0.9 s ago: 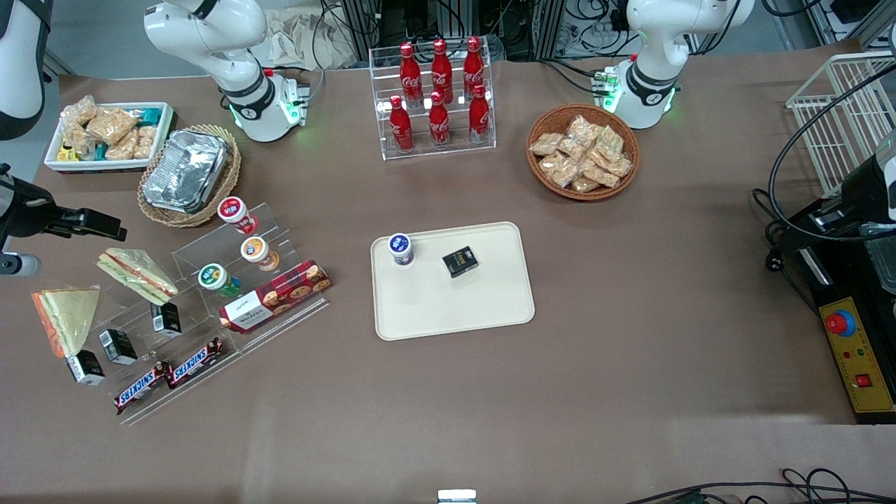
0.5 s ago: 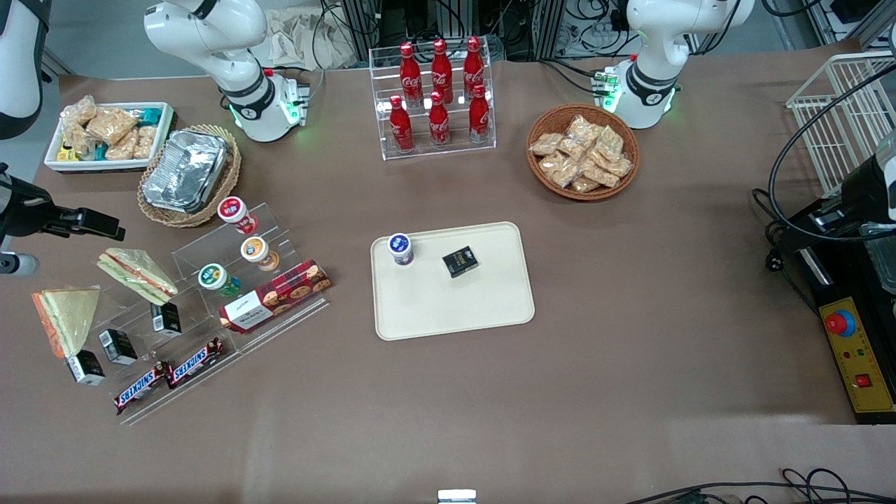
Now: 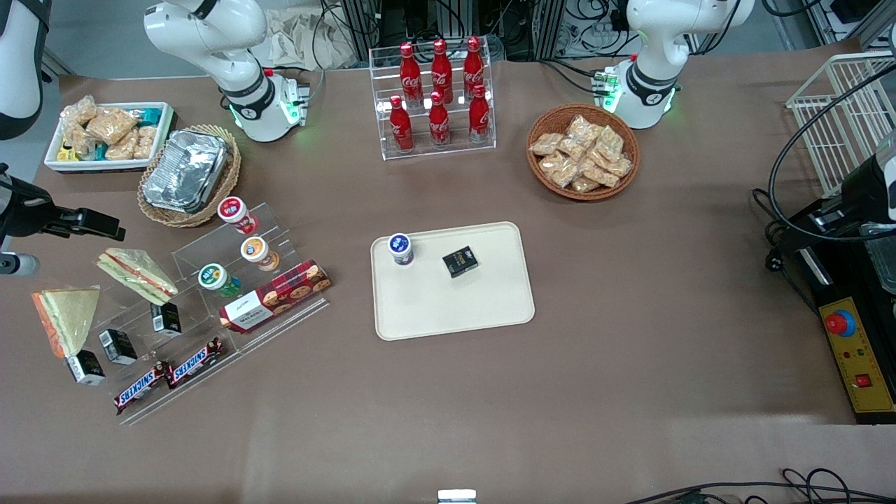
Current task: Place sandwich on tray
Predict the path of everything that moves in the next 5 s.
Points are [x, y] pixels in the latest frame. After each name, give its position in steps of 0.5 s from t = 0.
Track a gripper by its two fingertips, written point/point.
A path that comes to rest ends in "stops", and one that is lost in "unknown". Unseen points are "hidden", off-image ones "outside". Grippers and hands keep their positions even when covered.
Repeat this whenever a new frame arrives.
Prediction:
wrapped triangular sandwich: [64, 318] [64, 318] [64, 318] [64, 318] [64, 318] [64, 318] [67, 318] [68, 319] [69, 319] [62, 313] [115, 296]
gripper: [73, 232]/[122, 236] [74, 233]/[123, 236] [70, 232]/[119, 236] [50, 234]/[100, 236] outside/[38, 248] [22, 305]/[68, 301] [34, 319]/[77, 313] [52, 319]/[87, 314] [65, 319]/[80, 315] [60, 311]/[72, 307] [107, 284]/[116, 278]

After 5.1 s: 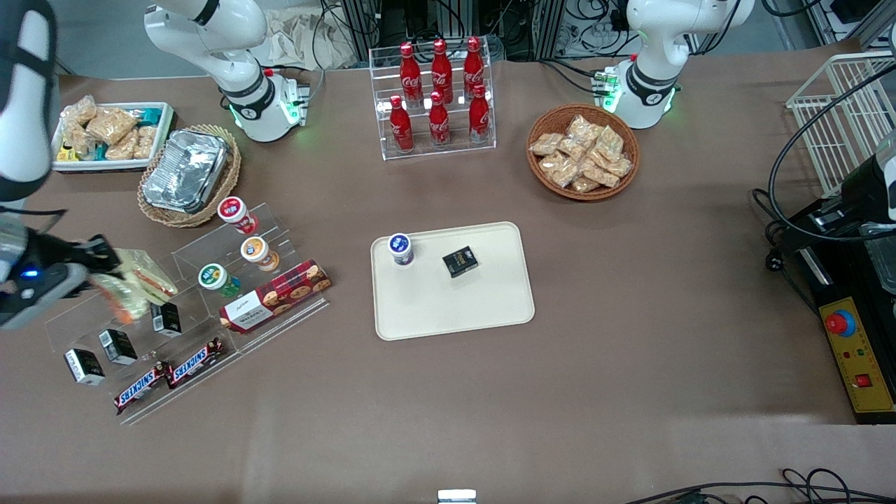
wrapped triangular sandwich: [122, 294] [235, 294] [349, 294] [418, 299] [433, 307] [435, 316] stops
gripper: [118, 283]/[126, 276] [228, 277]/[234, 269] [339, 282]/[343, 273] [395, 295]/[398, 287] [426, 310]/[427, 303] [432, 323]/[431, 316] [435, 327]/[434, 306] [442, 328]/[441, 293] [390, 328]/[400, 288] [234, 341]/[265, 300] [153, 302]/[193, 271]

